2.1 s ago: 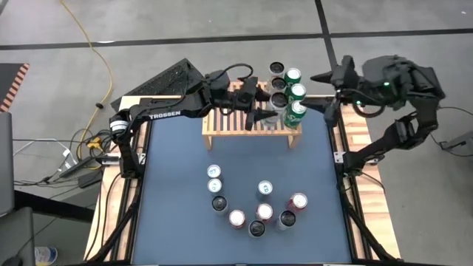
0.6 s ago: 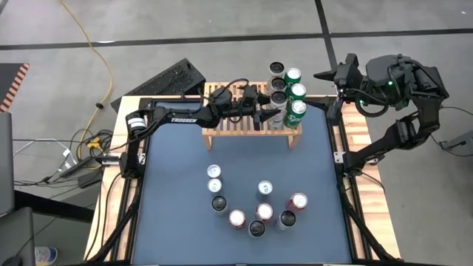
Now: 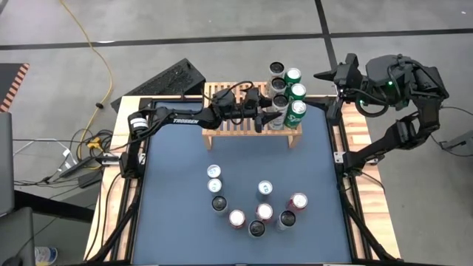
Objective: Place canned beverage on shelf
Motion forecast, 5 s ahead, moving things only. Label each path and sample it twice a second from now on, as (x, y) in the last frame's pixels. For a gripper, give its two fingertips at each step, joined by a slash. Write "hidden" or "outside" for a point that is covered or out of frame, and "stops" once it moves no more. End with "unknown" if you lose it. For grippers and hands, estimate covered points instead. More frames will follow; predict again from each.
robot's right gripper: (305, 98)/(312, 79) (305, 99)/(312, 79) (305, 101)/(311, 81) (304, 104)/(310, 85) (294, 112)/(299, 93) stops

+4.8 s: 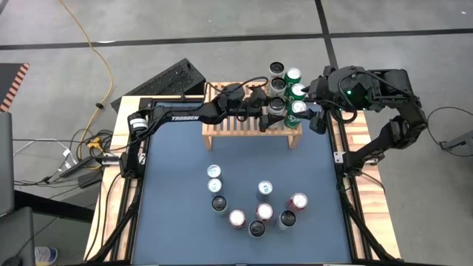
robot's left gripper: (282, 103)/(285, 116) (279, 106)/(283, 119) (279, 105)/(283, 119) (279, 105)/(283, 119) (279, 104)/(283, 118) (279, 104)/(283, 118) (279, 105)/(283, 118) (279, 105)/(283, 119) (279, 108)/(283, 121) (278, 110)/(281, 123) (278, 111)/(280, 124)
robot's right gripper: (295, 112)/(301, 93) (295, 112)/(300, 93) (275, 112)/(277, 92) (274, 108)/(276, 90) (273, 109)/(273, 91) (274, 114)/(274, 97) (276, 111)/(276, 101) (279, 109)/(279, 101) (281, 108)/(281, 100) (284, 106)/(284, 98) (284, 106)/(284, 97)

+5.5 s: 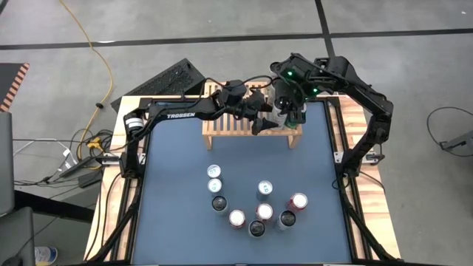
tall silver can with black lid: (279, 114) (280, 127) (273, 162) (280, 158) (292, 156) (293, 155) (294, 155) (294, 155) (292, 155) (290, 154) (296, 157)
robot's left gripper: (277, 114)/(279, 127) (275, 115)/(277, 128) (271, 117)/(273, 131) (258, 123)/(258, 137) (248, 131)/(247, 148) (247, 135)/(248, 152) (245, 132)/(249, 148) (242, 134)/(246, 150) (241, 135)/(245, 151) stops
robot's right gripper: (284, 105)/(284, 97) (284, 102)/(285, 96) (288, 111)/(288, 104) (300, 145)/(300, 132) (299, 162)/(300, 147) (315, 164)/(314, 150) (309, 156)/(310, 143) (306, 158)/(304, 146) (305, 162)/(303, 151) (302, 162)/(301, 155) (314, 165)/(313, 158)

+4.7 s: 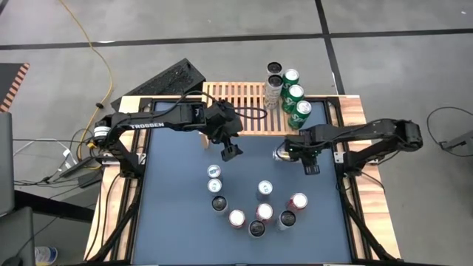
tall silver can with black lid: (290, 154) (299, 158) (302, 155) (297, 155) (293, 154) (289, 154) (288, 154) (288, 154) (286, 154) (283, 153) (282, 153)
robot's left gripper: (239, 137)/(243, 153) (241, 136)/(244, 152) (251, 137)/(253, 152) (264, 136)/(264, 147) (269, 142)/(263, 145) (281, 149)/(271, 144) (281, 147)/(274, 143) (283, 152)/(276, 149) (286, 158)/(280, 154) (286, 166)/(279, 164) (284, 166)/(280, 163)
robot's right gripper: (304, 161)/(303, 154) (317, 162)/(316, 154) (314, 146)/(310, 140) (302, 143)/(299, 139) (295, 143)/(293, 140) (296, 135)/(294, 133) (296, 136)/(294, 134) (296, 136)/(294, 134) (295, 135)/(293, 133) (291, 135)/(289, 133) (289, 138)/(287, 134)

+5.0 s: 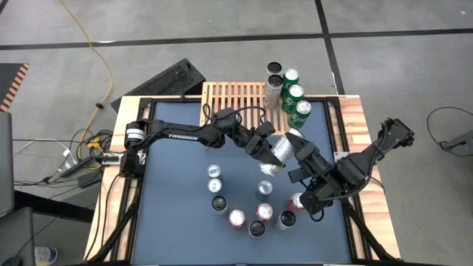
tall silver can with black lid: (282, 153) (280, 149) (278, 134) (278, 122) (278, 110) (264, 98) (247, 125) (236, 147) (239, 153) (246, 152) (251, 152)
robot's left gripper: (284, 166)/(280, 163) (281, 159)/(276, 155) (279, 151)/(274, 146) (277, 129)/(267, 129) (271, 107)/(274, 119) (262, 93)/(267, 108) (251, 135)/(237, 143) (234, 162)/(214, 162) (245, 160)/(227, 161) (250, 161)/(233, 162) (254, 161)/(238, 163)
robot's right gripper: (289, 138)/(287, 134) (291, 147)/(296, 138) (292, 146)/(300, 134) (300, 135)/(310, 125) (302, 140)/(309, 132) (306, 118)/(316, 111) (312, 122)/(320, 105) (294, 128)/(303, 106) (273, 152)/(278, 128) (270, 162)/(272, 138) (266, 164)/(269, 137)

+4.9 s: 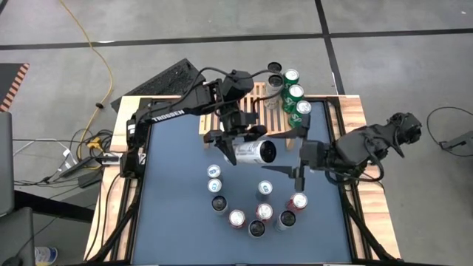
tall silver can with black lid: (251, 152) (252, 152) (254, 152) (255, 151) (258, 146) (259, 143) (261, 146) (271, 136) (275, 124) (272, 118) (271, 116)
robot's left gripper: (253, 161)/(238, 163) (257, 161)/(242, 164) (259, 160)/(245, 164) (258, 149)/(246, 153) (256, 141)/(248, 152) (251, 142)/(244, 153) (240, 140)/(233, 155) (230, 112)/(228, 129) (235, 113)/(233, 129) (240, 112)/(239, 128) (244, 110)/(244, 125)
robot's right gripper: (266, 163)/(268, 137) (263, 166)/(264, 139) (262, 160)/(263, 144) (265, 157)/(266, 144) (269, 154)/(270, 141) (268, 151)/(269, 138) (267, 149)/(269, 137) (275, 143)/(277, 131) (275, 120)/(279, 111) (269, 114)/(273, 106) (272, 109)/(278, 104)

